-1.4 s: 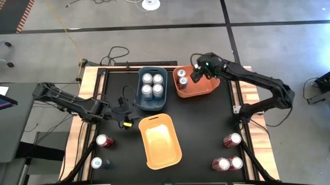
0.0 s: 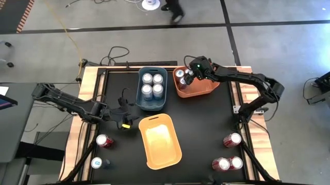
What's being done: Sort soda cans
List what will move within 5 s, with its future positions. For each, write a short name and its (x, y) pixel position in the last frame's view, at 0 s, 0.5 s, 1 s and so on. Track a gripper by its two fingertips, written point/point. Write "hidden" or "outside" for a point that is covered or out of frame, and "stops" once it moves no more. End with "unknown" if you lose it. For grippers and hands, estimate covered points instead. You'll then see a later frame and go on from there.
slim dark soda can: (101, 163) (101, 163) (101, 163) (101, 163) (101, 163) (101, 163) hidden hidden (145, 122) (172, 107) (177, 115)
left gripper: (135, 105)/(140, 118) (128, 117)/(127, 129) (121, 130)/(114, 140) (114, 144)/(102, 153) (106, 158)/(97, 169) (106, 159)/(98, 168) (107, 156)/(99, 165) (123, 151)/(115, 159) (146, 118)/(144, 128) (173, 104)/(171, 113) (178, 111)/(177, 120)
right gripper: (186, 71)/(188, 81) (189, 80)/(188, 89) (192, 88)/(189, 98) (194, 94)/(189, 104) (193, 92)/(189, 102) (193, 90)/(188, 100) (192, 92)/(188, 103) (192, 98)/(187, 108) (186, 105)/(185, 117) (185, 95)/(185, 106) (199, 98)/(197, 109)

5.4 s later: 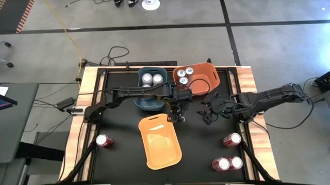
slim dark soda can: (179, 116) (179, 118) (179, 117) (179, 116) (179, 114) (184, 107) (202, 87) (197, 81) (191, 82) stops
left gripper: (179, 113)/(178, 121) (182, 110)/(180, 126) (173, 110)/(170, 126) (155, 112)/(151, 128) (146, 114)/(142, 128) (144, 115)/(140, 128) (141, 115)/(139, 126) (140, 115)/(138, 125) (140, 115)/(138, 125) (140, 115)/(138, 125) (139, 111)/(138, 121)
right gripper: (200, 102)/(196, 113) (198, 109)/(195, 119) (187, 109)/(185, 121) (181, 108)/(180, 121) (179, 109)/(178, 119) (185, 102)/(183, 111) (202, 83)/(201, 92) (198, 77)/(196, 86) (193, 78)/(191, 87) (193, 76)/(191, 87) (206, 75)/(202, 84)

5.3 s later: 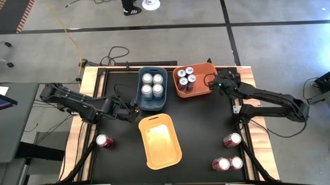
slim dark soda can: (189, 74) (189, 74) (189, 74) (188, 76) (190, 78) stops
slim dark soda can: (191, 83) (191, 83) (190, 83) (188, 85) (186, 86) (186, 87) (186, 87) (185, 87) stops
orange plastic bin: (196, 80) (196, 80) (195, 81) (194, 83) (192, 86) (193, 87) (193, 87) (192, 88) (190, 88) stops
left gripper: (139, 106)/(138, 116) (140, 106)/(139, 116) (141, 106)/(139, 116) (141, 106)/(139, 116) (141, 105)/(139, 115) (141, 107)/(139, 117) (140, 111)/(137, 122) stops
right gripper: (211, 79)/(208, 86) (211, 82)/(208, 89) (210, 86)/(207, 92) (211, 95)/(208, 101) (211, 101)/(209, 109) (209, 109)/(208, 117) (212, 102)/(211, 110) (210, 98)/(208, 105) (201, 103)/(200, 111) (193, 109)/(191, 117) (195, 106)/(193, 114)

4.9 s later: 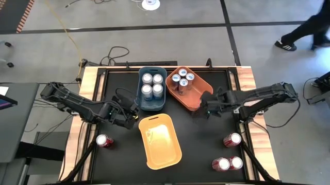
slim dark soda can: (189, 81) (187, 79) (184, 77) (182, 75) stops
orange plastic bin: (189, 88) (186, 88) (182, 88) (179, 88) (177, 87) stops
left gripper: (139, 113)/(137, 123) (139, 113)/(137, 123) (139, 113)/(137, 123) (139, 114)/(136, 124) (136, 118)/(131, 129) (134, 122)/(126, 134) (126, 126)/(116, 138) (118, 131)/(107, 141) (112, 137)/(102, 146) (113, 140)/(104, 149) (116, 142)/(108, 151)
right gripper: (195, 107)/(193, 114) (194, 105)/(192, 112) (192, 102)/(190, 109) (191, 101)/(189, 108) (190, 102)/(190, 111) (190, 104)/(191, 115) (189, 105)/(189, 117) (187, 101)/(186, 112) (184, 95)/(183, 103) (185, 95)/(183, 103) (186, 97)/(185, 105)

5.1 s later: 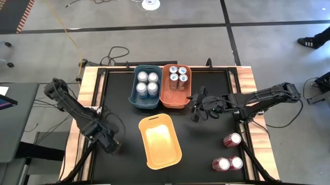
red soda can: hidden (136, 124) (154, 129) hidden hidden hidden (153, 127) stops
red soda can: (232, 140) (232, 140) (232, 140) (232, 140) (232, 140) (232, 140) (232, 140) (232, 140) (231, 139) (225, 134) (220, 129)
left gripper: (117, 142)/(108, 151) (138, 119)/(135, 131) (156, 123)/(153, 135) (158, 125)/(155, 137) (160, 124)/(156, 138) (156, 119)/(151, 137) (151, 116)/(146, 135) (155, 117)/(149, 136) (156, 118)/(151, 136) (148, 119)/(150, 134) (141, 120)/(148, 133)
right gripper: (186, 97)/(186, 106) (190, 99)/(190, 108) (198, 102)/(196, 108) (200, 108)/(197, 115) (201, 112)/(199, 119) (208, 113)/(206, 123) (218, 117)/(219, 131) (221, 125)/(225, 140) (224, 131)/(230, 146) (221, 126)/(226, 141) (214, 122)/(219, 136)

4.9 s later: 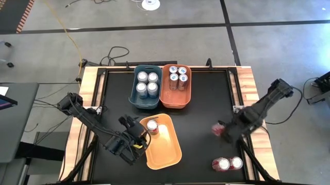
red soda can: (220, 129) hidden hidden hidden (162, 126) stops
red soda can: (221, 164) (221, 164) (221, 164) (221, 164) (221, 164) (221, 164) hidden hidden (221, 164) (218, 161) (203, 157)
left gripper: (141, 120)/(148, 133) (140, 119)/(148, 133) (140, 118)/(148, 133) (139, 117)/(148, 133) (138, 118)/(147, 133) (138, 121)/(147, 136) (141, 125)/(149, 141) (143, 125)/(151, 142) (145, 126)/(153, 142) (146, 126)/(153, 142) (143, 129)/(149, 146)
right gripper: (219, 122)/(223, 137) (197, 122)/(200, 135) (175, 121)/(178, 134) (162, 120)/(164, 134) (168, 115)/(170, 133) (188, 124)/(191, 142) (205, 145)/(210, 162) (211, 151)/(215, 166) (217, 157)/(220, 170) (215, 154)/(218, 167) (202, 151)/(205, 164)

